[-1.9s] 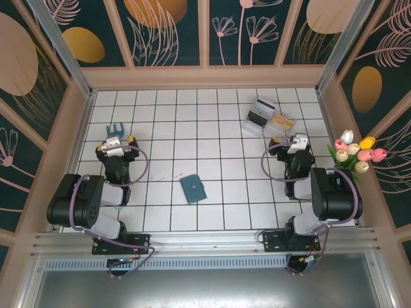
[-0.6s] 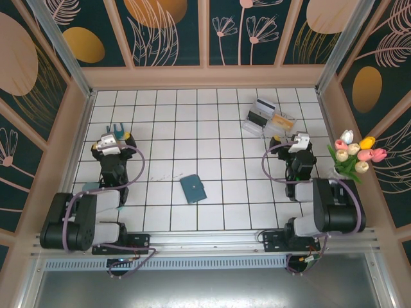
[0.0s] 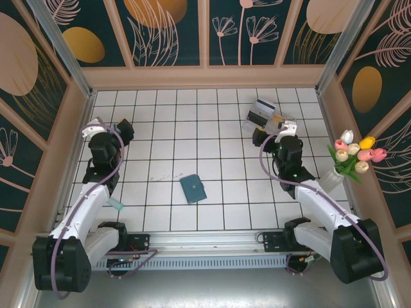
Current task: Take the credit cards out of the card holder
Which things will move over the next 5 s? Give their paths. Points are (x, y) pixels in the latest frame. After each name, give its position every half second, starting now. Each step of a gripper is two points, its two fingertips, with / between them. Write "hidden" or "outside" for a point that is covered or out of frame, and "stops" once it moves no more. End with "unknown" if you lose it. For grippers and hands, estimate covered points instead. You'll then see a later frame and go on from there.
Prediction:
teal card holder: (193, 189) (193, 189) (193, 189) (193, 189) (193, 189) (194, 189) (195, 186) (194, 174) (191, 167) stops
robot's left gripper: (103, 133)/(123, 121) (131, 143)/(145, 132) (154, 173)/(168, 163) (167, 191)/(175, 184) (181, 193)/(186, 189) (184, 193)/(188, 190) (187, 190)/(187, 190) (186, 171)/(186, 171) (179, 167)/(185, 163) (176, 158)/(177, 157) (180, 164)/(180, 164)
robot's right gripper: (259, 128)/(282, 130) (217, 140)/(239, 142) (190, 163)/(210, 164) (188, 171)/(205, 172) (192, 175)/(205, 176) (193, 180)/(202, 180) (193, 184)/(202, 184) (201, 167)/(210, 168) (207, 162)/(217, 163) (189, 160)/(197, 160) (186, 164)/(193, 163)

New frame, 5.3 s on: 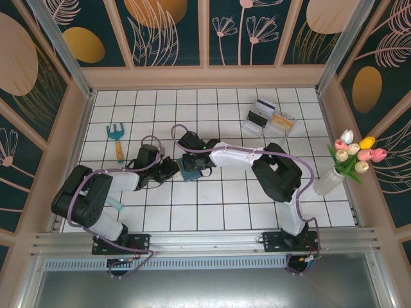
robot's left gripper: (180, 168)/(180, 168) (181, 168)/(181, 168) (181, 169)/(181, 168) (181, 169)/(181, 169) (181, 169)/(181, 169) (181, 159)/(183, 158) (182, 165)/(183, 165) (182, 167)/(183, 167) (182, 167)/(182, 167) (181, 168)/(182, 167) (172, 162)/(181, 156)
robot's right gripper: (186, 165)/(193, 164) (185, 165)/(193, 164) (186, 165)/(193, 163) (187, 164)/(191, 163) (191, 162)/(195, 162) (197, 157)/(205, 158) (190, 165)/(203, 163) (188, 164)/(202, 162) (199, 159)/(207, 159) (198, 158)/(202, 158) (198, 153)/(200, 153)

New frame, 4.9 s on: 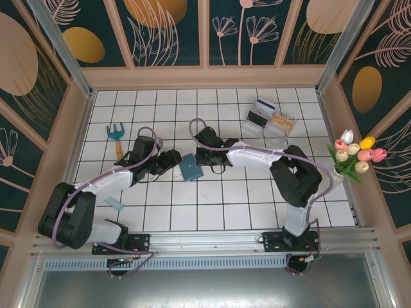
teal card holder: (191, 167) (191, 165) (191, 163) (198, 163) (201, 162) (202, 163) (205, 164) (200, 169) stops
robot's left gripper: (173, 164)/(182, 159) (170, 167)/(180, 160) (172, 171)/(180, 166) (178, 169)/(186, 164) (185, 167)/(192, 162) (191, 161)/(193, 160) (192, 161)/(192, 161) (186, 168)/(186, 168) stops
robot's right gripper: (199, 158)/(201, 158) (195, 150)/(196, 150) (202, 151)/(203, 151) (222, 158)/(223, 158) (222, 157)/(224, 157) (222, 158)/(224, 158) (220, 153)/(228, 153) (197, 150)/(208, 151) (189, 159)/(199, 159) (197, 162)/(207, 162) (206, 158)/(216, 158)

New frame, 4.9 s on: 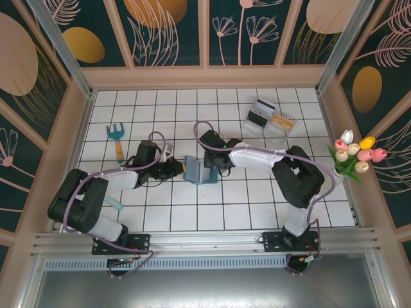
robot's right gripper: (207, 161)/(217, 161) (187, 153)/(195, 153) (189, 161)/(196, 161) (190, 164)/(197, 164) (192, 167)/(200, 168) (193, 167)/(201, 168) (198, 167)/(205, 168) (195, 167)/(202, 168) (193, 166)/(200, 167) (194, 163)/(203, 164) (191, 171)/(200, 171)

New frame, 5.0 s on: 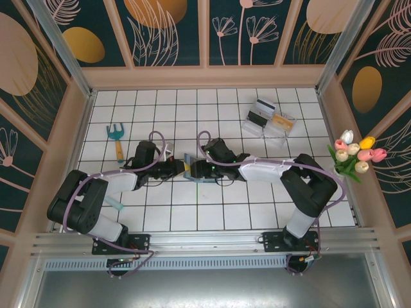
robot's left gripper: (188, 168)/(188, 168) (188, 168)/(188, 168) (188, 168)/(188, 167) (187, 168)/(187, 168) (187, 168)/(187, 168) (183, 169)/(186, 168) (172, 169)/(182, 164) (177, 162)/(184, 158) (193, 168)/(194, 167) (197, 170)/(197, 170) (196, 171)/(196, 171)
robot's right gripper: (190, 171)/(200, 170) (186, 172)/(195, 171) (187, 172)/(195, 170) (191, 173)/(199, 171) (197, 171)/(206, 170) (205, 167)/(214, 167) (195, 159)/(202, 159) (198, 162)/(205, 162) (199, 156)/(205, 157) (200, 164)/(205, 164) (202, 166)/(207, 167)

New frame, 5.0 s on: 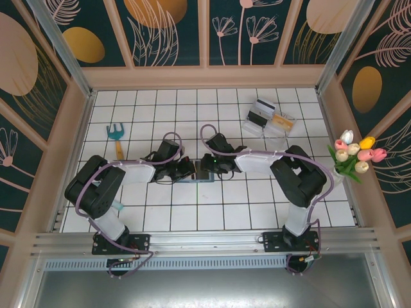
black credit card: (202, 170) (202, 170) (201, 170) (201, 170) (199, 170) (197, 170) (197, 169) (195, 169) (188, 169) (179, 150) (191, 125)
robot's left gripper: (196, 171)/(196, 171) (196, 172)/(197, 171) (194, 171)/(197, 169) (196, 172)/(199, 170) (196, 172)/(197, 171) (191, 171)/(192, 171) (193, 170)/(195, 169) (196, 170)/(196, 170) (186, 169)/(187, 169) (177, 151)/(177, 151) (187, 127)/(187, 127)
robot's right gripper: (202, 166)/(207, 167) (202, 166)/(207, 166) (202, 166)/(207, 166) (201, 166)/(207, 167) (201, 166)/(207, 167) (202, 166)/(207, 167) (202, 166)/(207, 167) (201, 166)/(206, 166) (201, 165)/(206, 166) (192, 141)/(202, 143) (204, 124)/(211, 130)

